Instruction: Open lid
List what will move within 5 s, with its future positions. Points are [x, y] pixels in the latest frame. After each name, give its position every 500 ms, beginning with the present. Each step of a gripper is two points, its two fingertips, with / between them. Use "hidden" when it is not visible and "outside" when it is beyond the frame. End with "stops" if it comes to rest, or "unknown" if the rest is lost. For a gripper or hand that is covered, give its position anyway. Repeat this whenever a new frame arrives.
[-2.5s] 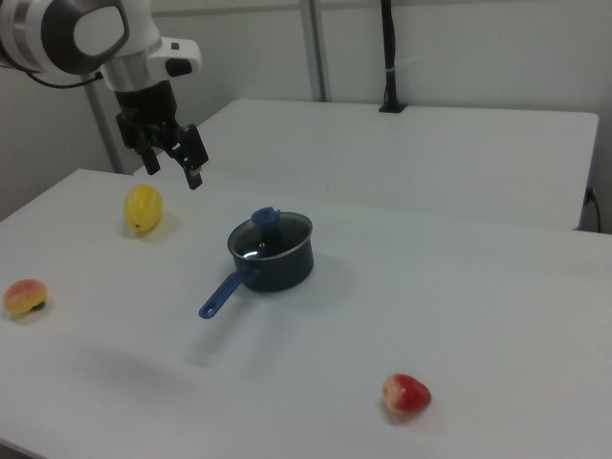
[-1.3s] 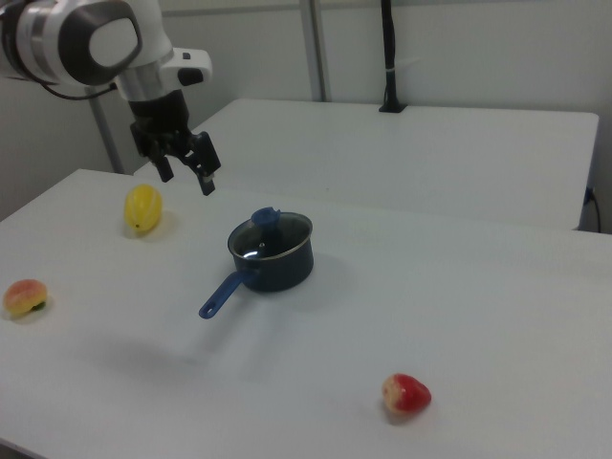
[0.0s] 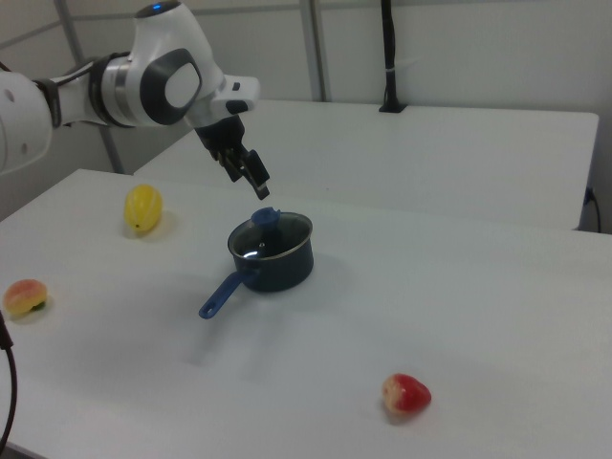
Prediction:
glass lid with blue knob: [270, 234] [270, 234] [270, 234] [270, 234] [270, 234] [269, 228] [268, 223] [266, 217] [240, 213] [214, 210] [178, 247]
gripper: [265, 197]/[240, 181] [284, 208]/[258, 195] [291, 217]/[265, 204] [287, 221]/[261, 209] [283, 225]/[261, 215] [281, 226]/[265, 219] [283, 224]/[266, 218] [283, 208]/[266, 202] [270, 189]/[252, 184] [237, 194]/[216, 192] [179, 223]/[157, 222]

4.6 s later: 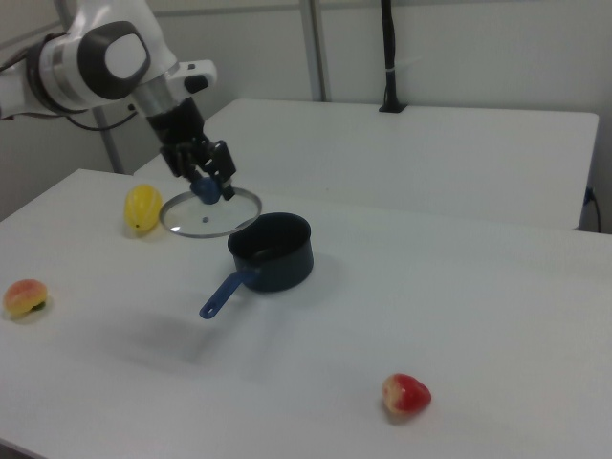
glass lid with blue knob: [210, 209] [173, 252] [135, 295] [108, 332] [132, 337] [154, 343] [175, 351] [178, 356] stops
gripper: [231, 198]/[209, 196] [171, 229]/[148, 228] [120, 288]/[95, 290] [130, 319]/[105, 320] [149, 324]/[124, 324] [179, 330]/[155, 330] [199, 337]/[175, 338] [200, 342]/[175, 343] [202, 343]/[169, 344] [174, 308]/[141, 310] [149, 230]/[118, 226]

